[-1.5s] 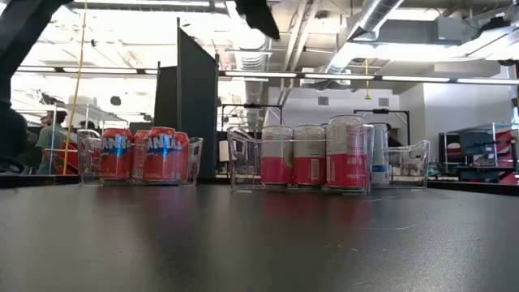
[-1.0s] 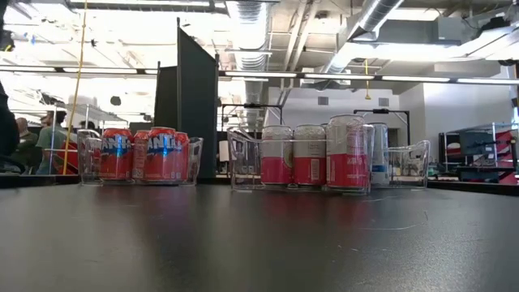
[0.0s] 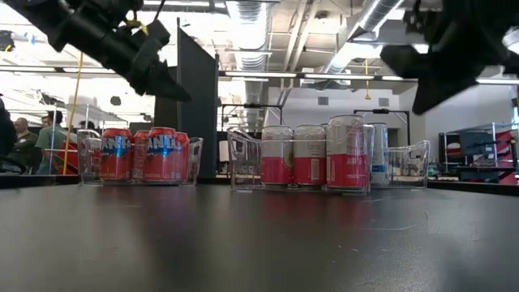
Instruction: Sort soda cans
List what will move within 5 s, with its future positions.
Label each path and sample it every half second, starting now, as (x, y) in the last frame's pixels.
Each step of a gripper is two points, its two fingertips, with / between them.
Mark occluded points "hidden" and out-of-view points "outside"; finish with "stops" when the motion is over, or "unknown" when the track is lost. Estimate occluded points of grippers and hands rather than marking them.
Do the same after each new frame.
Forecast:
clear bin with pink and white cans: (301, 159) (301, 159) (301, 159) (301, 159) (301, 159) (301, 159) (301, 159) (301, 159) (301, 159) (301, 159) (289, 159)
robot's left gripper: (191, 96)/(191, 96) (189, 105)/(189, 105) (188, 107)/(188, 107) (198, 139)/(199, 139) (216, 165)/(217, 167) (227, 157)/(229, 159) (214, 173)/(211, 176) (215, 141)/(212, 145) (211, 145)/(209, 150) (211, 146)/(210, 149) (210, 151)/(208, 154)
robot's right gripper: (415, 107)/(415, 107) (423, 161)/(423, 161) (397, 171)/(397, 171) (399, 172)/(399, 172) (404, 176)/(404, 176) (402, 172)/(402, 172) (409, 179)/(409, 179) (420, 177)/(420, 177) (416, 151)/(416, 151) (377, 161)/(378, 161) (362, 163)/(362, 163)

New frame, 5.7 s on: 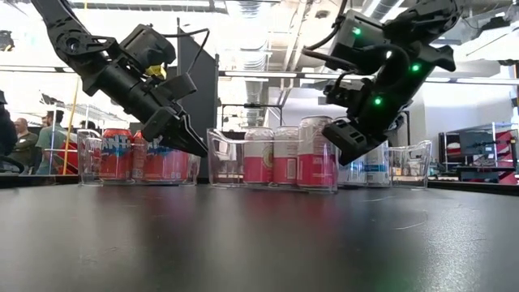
clear bin with pink and white cans: (273, 159) (263, 157) (258, 160) (254, 160) (254, 160) (254, 160) (255, 160) (255, 161) stops
robot's left gripper: (207, 148)/(205, 152) (195, 139)/(192, 143) (178, 155)/(174, 157) (188, 142)/(178, 141) (215, 151)/(203, 149) (220, 138)/(210, 137) (206, 125)/(197, 124) (202, 130)/(193, 131) (198, 137)/(191, 138) (181, 145)/(177, 145) (130, 155)/(128, 154)
robot's right gripper: (340, 161)/(340, 161) (330, 155)/(330, 155) (326, 156)/(326, 156) (316, 150)/(316, 150) (318, 155)/(318, 155) (294, 151)/(294, 151) (301, 157)/(301, 157) (305, 158)/(305, 158) (311, 159)/(311, 159) stops

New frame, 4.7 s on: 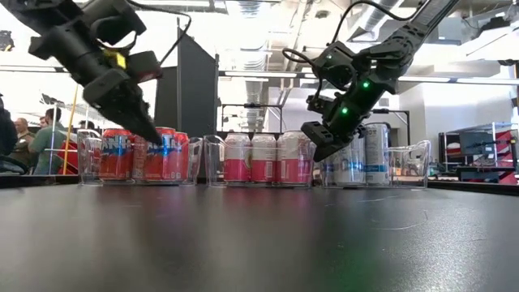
robot's left gripper: (165, 141)/(162, 140) (113, 174)/(111, 175) (82, 191)/(87, 194) (93, 175)/(103, 180) (105, 165)/(116, 169) (116, 164)/(125, 168) (119, 166)/(128, 170) (153, 149)/(160, 151) (198, 139)/(201, 137) (214, 159)/(221, 161) (202, 165)/(211, 168)
robot's right gripper: (317, 159)/(317, 159) (310, 158)/(310, 158) (305, 157)/(305, 157) (305, 157)/(305, 157) (305, 157)/(305, 157) (305, 157)/(305, 157) (281, 142)/(281, 142) stops

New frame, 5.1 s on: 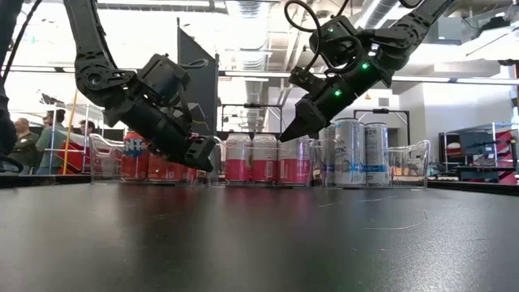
robot's left gripper: (201, 165)/(209, 168) (199, 164)/(208, 167) (216, 151)/(222, 156) (213, 151)/(220, 155) (213, 152)/(220, 154) (217, 156)/(223, 159) (207, 170)/(211, 174) (201, 107)/(204, 107) (145, 63)/(143, 59) (138, 81)/(135, 76) (136, 89)/(132, 86)
robot's right gripper: (282, 140)/(282, 140) (285, 145)/(285, 145) (295, 146)/(295, 146) (299, 146)/(299, 146) (300, 147)/(300, 147) (307, 151)/(307, 151) (328, 167)/(328, 167) (309, 164)/(309, 164) (274, 44)/(274, 44) (345, 54)/(345, 54) (381, 88)/(381, 88)

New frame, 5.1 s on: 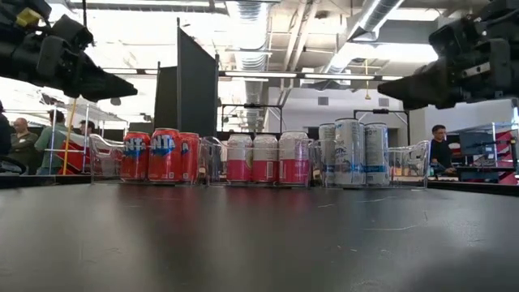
robot's right gripper: (380, 91)/(380, 91) (389, 78)/(389, 78) (415, 73)/(415, 73) stops

